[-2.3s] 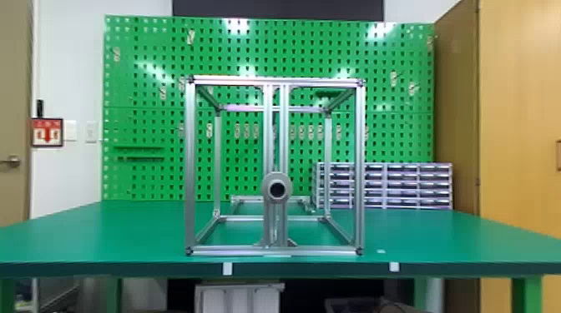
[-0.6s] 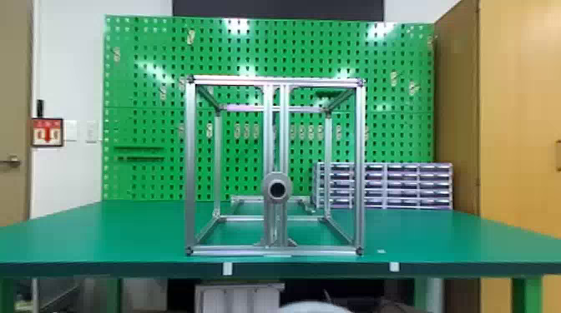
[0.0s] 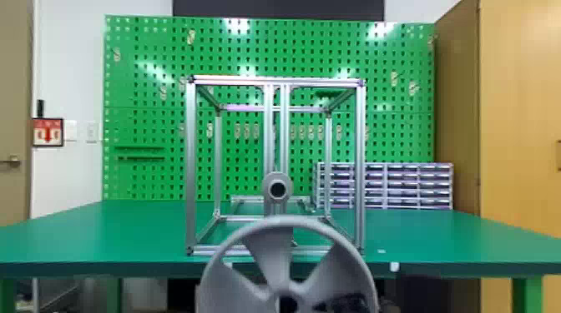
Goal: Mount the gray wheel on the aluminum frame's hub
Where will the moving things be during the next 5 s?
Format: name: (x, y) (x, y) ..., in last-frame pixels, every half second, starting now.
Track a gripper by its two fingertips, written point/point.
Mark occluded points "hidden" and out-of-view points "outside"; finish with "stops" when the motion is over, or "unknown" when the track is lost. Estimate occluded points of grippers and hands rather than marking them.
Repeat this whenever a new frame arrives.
gray five-spoke wheel: (287, 305) (283, 269) (278, 233) (274, 203) (270, 198) (265, 192) (273, 189) stops
robot's left gripper: outside outside outside outside outside outside outside outside outside outside (193, 306)/(226, 296)
robot's right gripper: (360, 303)/(366, 304) (352, 257)/(358, 258) (348, 226)/(355, 228) (346, 211)/(352, 212) (338, 203)/(344, 204) (336, 204)/(342, 205) (343, 204)/(348, 205) (340, 204)/(346, 205) (343, 203)/(349, 205) (345, 206)/(350, 207) (343, 208)/(348, 209)

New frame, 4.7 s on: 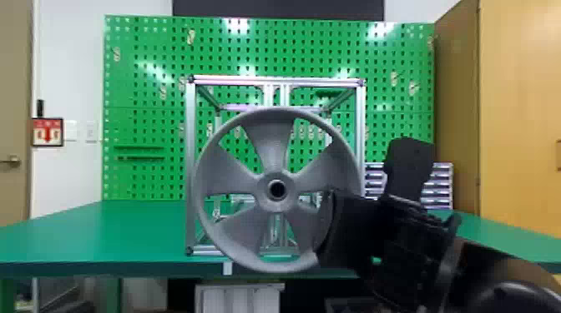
gray five-spoke wheel: (276, 190) (273, 192) (269, 196) (267, 196) (265, 197) (259, 196) (254, 196) (257, 194) (256, 195) (258, 194) (262, 192)
robot's left gripper: outside (203, 291)/(233, 280) (210, 247)/(237, 235) (192, 227)/(222, 217) (181, 218)/(210, 208) (178, 215)/(207, 205) (182, 209)/(211, 200) (179, 213)/(207, 204) (189, 212)/(206, 206) (195, 208)/(205, 204) (195, 201)/(205, 198)
robot's right gripper: (345, 206)/(350, 207) (342, 208)/(347, 210) (338, 210)/(343, 212) (338, 211)/(344, 213) (333, 212)/(339, 213) (328, 211)/(334, 212) (324, 212)/(330, 213) (327, 210)/(333, 212) (326, 211)/(331, 213) (328, 211)/(334, 213) (331, 207)/(337, 209)

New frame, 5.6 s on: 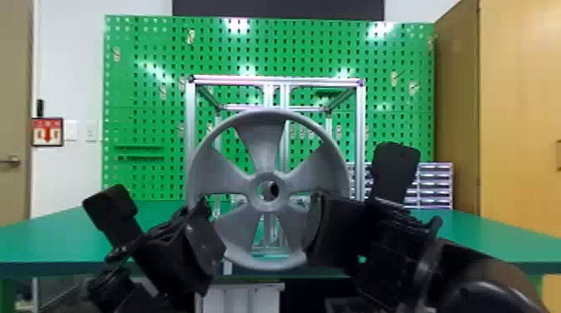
gray five-spoke wheel: (267, 190) (270, 189) (274, 189) stops
robot's left gripper: (201, 200)/(211, 197) (208, 197)/(218, 193) (209, 196)/(220, 193) (212, 195)/(222, 192) (211, 195)/(222, 192) (209, 192)/(220, 189) (206, 195)/(217, 193) (203, 192)/(215, 189) (201, 190)/(213, 187) stops

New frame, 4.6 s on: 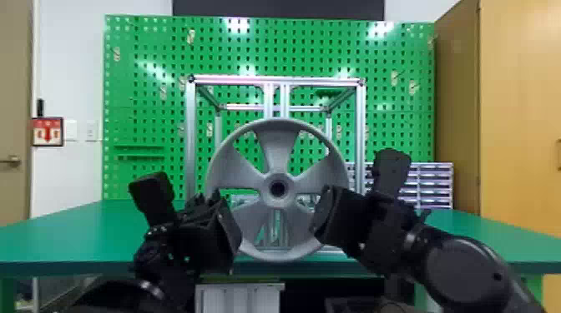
robot's left gripper: (199, 189)/(211, 187) (199, 187)/(211, 185) (196, 189)/(208, 187) (195, 190)/(207, 188) (196, 190)/(209, 188) (189, 193)/(214, 189) (183, 198)/(222, 191) (182, 199)/(227, 191) (182, 200)/(227, 192) (178, 201)/(224, 193) (169, 209)/(216, 202)
robot's right gripper: (342, 212)/(346, 214) (336, 209)/(341, 211) (333, 213)/(337, 214) (332, 213)/(336, 215) (332, 214)/(336, 216) (329, 214)/(345, 219) (317, 214)/(353, 227) (313, 212)/(358, 229) (314, 211)/(359, 229) (319, 206)/(364, 225) (331, 219)/(377, 240)

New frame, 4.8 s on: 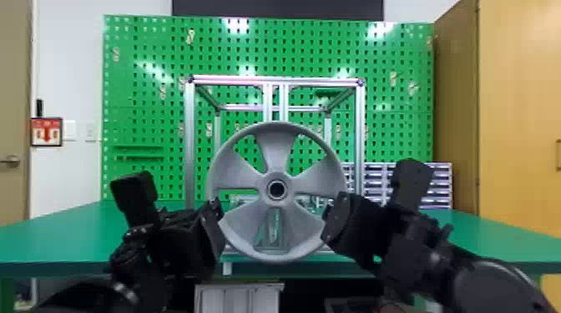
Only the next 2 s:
robot's left gripper: (174, 205)/(221, 198) (158, 216)/(207, 211) (140, 240)/(190, 238) (118, 281)/(172, 281) (112, 302)/(167, 302)
robot's right gripper: (327, 212)/(372, 232) (340, 230)/(388, 250) (351, 260)/(401, 277) (353, 290)/(408, 301) (347, 309)/outside

